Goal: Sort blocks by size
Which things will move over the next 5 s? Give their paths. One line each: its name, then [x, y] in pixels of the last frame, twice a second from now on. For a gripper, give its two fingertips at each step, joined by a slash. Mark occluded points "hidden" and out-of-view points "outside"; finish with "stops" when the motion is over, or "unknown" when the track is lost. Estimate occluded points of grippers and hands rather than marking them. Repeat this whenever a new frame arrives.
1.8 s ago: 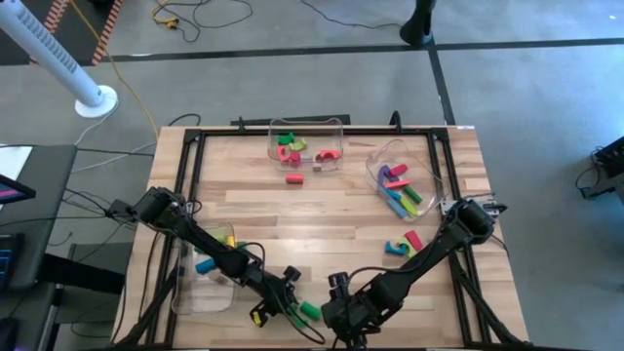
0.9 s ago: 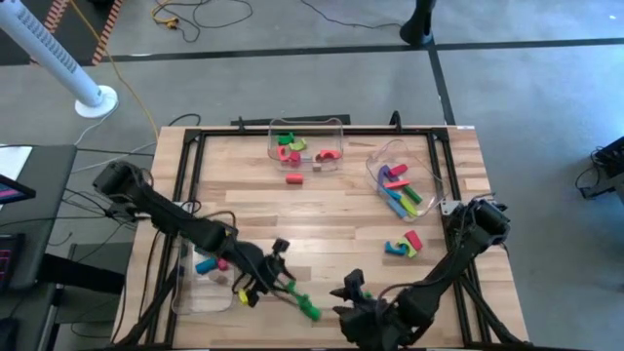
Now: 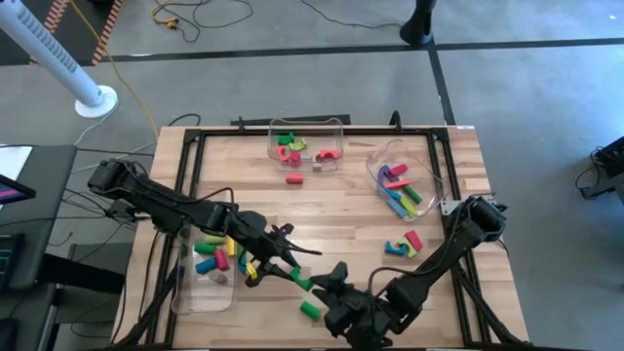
green arch block: [301, 280] [303, 278] [303, 278] [305, 277] [308, 245] [313, 204] hidden hidden hidden hidden hidden
robot's left gripper: [299, 270]/[294, 279] [301, 270]/[295, 279] [300, 271]/[295, 280] [299, 267]/[292, 278] [284, 231]/[279, 243] [269, 219]/[266, 231] [264, 202]/[262, 215] stops
robot's right gripper: [313, 289]/[310, 277] [307, 289]/[305, 275] [305, 284]/[303, 275] [307, 285]/[306, 275] [311, 252]/[309, 242] [313, 207]/[312, 197] [317, 191]/[316, 180] [316, 168]/[315, 157] [314, 143]/[314, 132] [317, 143]/[318, 134] [314, 148]/[315, 137]

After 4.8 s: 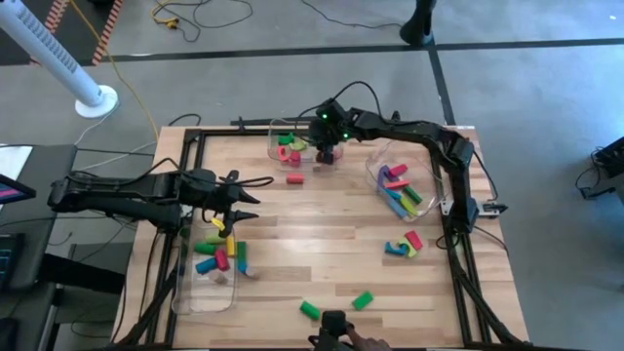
robot's right gripper: [313, 147]/[314, 137] [315, 149]/[316, 137] [314, 151]/[315, 139] [326, 153]/[327, 141] [338, 162]/[337, 147] [347, 186]/[345, 172] [353, 201]/[349, 187] [347, 213]/[343, 199] [323, 200]/[321, 188] [303, 192]/[302, 181] [299, 185]/[299, 174]

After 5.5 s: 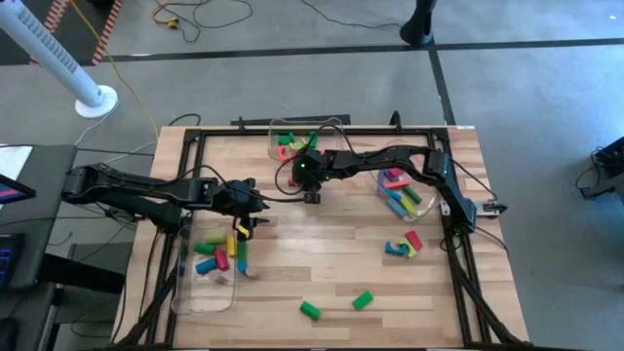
red cylinder block: [296, 181] hidden hidden hidden [297, 200] [297, 202] [297, 204] [289, 203] [259, 210] [230, 234] [215, 250]
robot's left gripper: [270, 209]/[269, 220] [270, 209]/[269, 220] [280, 206]/[279, 218] [285, 193]/[285, 205] [293, 197]/[293, 209] [295, 195]/[295, 206] [295, 200]/[295, 208] [290, 202]/[289, 209] [255, 203]/[255, 212] [228, 229]/[227, 239] [210, 243]/[209, 253]
robot's right gripper: [301, 188]/[302, 178] [303, 199]/[303, 190] [301, 207]/[300, 197] [304, 206]/[303, 196] [303, 207]/[302, 197] [303, 210]/[302, 200] [303, 210]/[302, 199] [309, 211]/[308, 196] [324, 213]/[322, 198] [326, 218]/[324, 203] [333, 235]/[331, 220]

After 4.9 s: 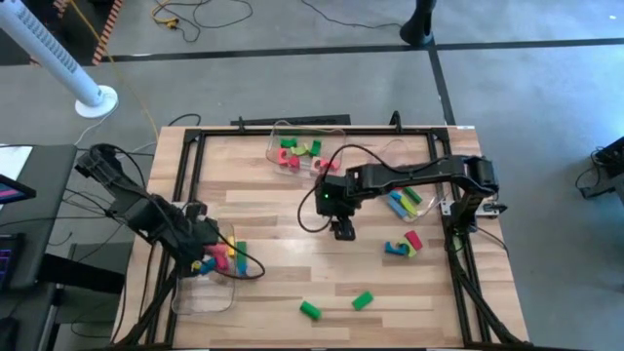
robot's left gripper: [212, 243]/[211, 252] [202, 249]/[202, 258] [205, 243]/[206, 258] [208, 245]/[209, 262] [226, 249]/[224, 267] [247, 256]/[242, 275] [266, 267]/[261, 286] [290, 283]/[283, 301] [299, 289]/[292, 307] stops
robot's right gripper: [331, 232]/[330, 217] [336, 249]/[332, 234] [336, 263]/[332, 247] [337, 269]/[332, 252] [345, 282]/[339, 265] [354, 293]/[347, 276] [361, 303]/[355, 285] [370, 311]/[365, 293] [393, 282]/[394, 266] [397, 269]/[399, 257] [395, 253]/[398, 242]

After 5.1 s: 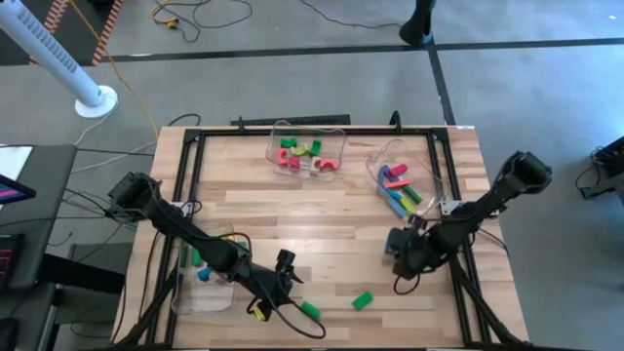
blue arch block: hidden [392, 252] [381, 255] [370, 256] [371, 259] [371, 258] [371, 257] [370, 258] [368, 260] [351, 265] [337, 267]
robot's left gripper: [303, 285]/[296, 302] [304, 281]/[298, 298] [306, 279]/[299, 296] [307, 278]/[300, 295] [307, 278]/[301, 295] [307, 277]/[300, 295] [306, 277]/[300, 295] [307, 277]/[300, 295] [307, 277]/[301, 294] [314, 260]/[310, 277] [320, 261]/[315, 275]
robot's right gripper: [394, 251]/[398, 240] [391, 256]/[393, 245] [371, 263]/[373, 251] [360, 261]/[361, 250] [361, 272]/[361, 259] [371, 283]/[370, 270] [377, 264]/[379, 247] [376, 262]/[377, 245] [375, 261]/[376, 251] [356, 271]/[356, 261] [342, 272]/[342, 261]

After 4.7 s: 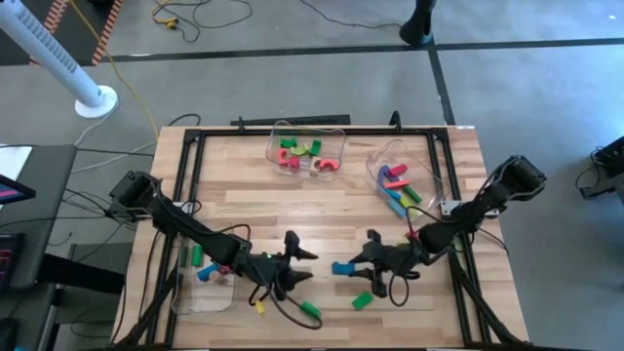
blue arch block: [343, 268] [333, 266] [329, 264] [327, 263] [327, 263] [327, 261] [327, 240] [325, 193] [309, 149] [302, 144] [304, 156]
robot's left gripper: [318, 259]/[314, 275] [323, 263]/[317, 277] [326, 263]/[320, 276] [328, 259]/[323, 272] [326, 262]/[323, 269] [325, 261]/[322, 268] [325, 244]/[323, 252] [328, 187]/[328, 196] [309, 138]/[311, 146] [300, 140]/[303, 146] [302, 140]/[307, 150]
robot's right gripper: [349, 274]/[348, 263] [340, 273]/[339, 261] [335, 270]/[334, 259] [332, 267]/[331, 256] [332, 267]/[331, 256] [334, 271]/[332, 253] [344, 252]/[345, 234] [358, 247]/[362, 229] [361, 241]/[365, 224] stops

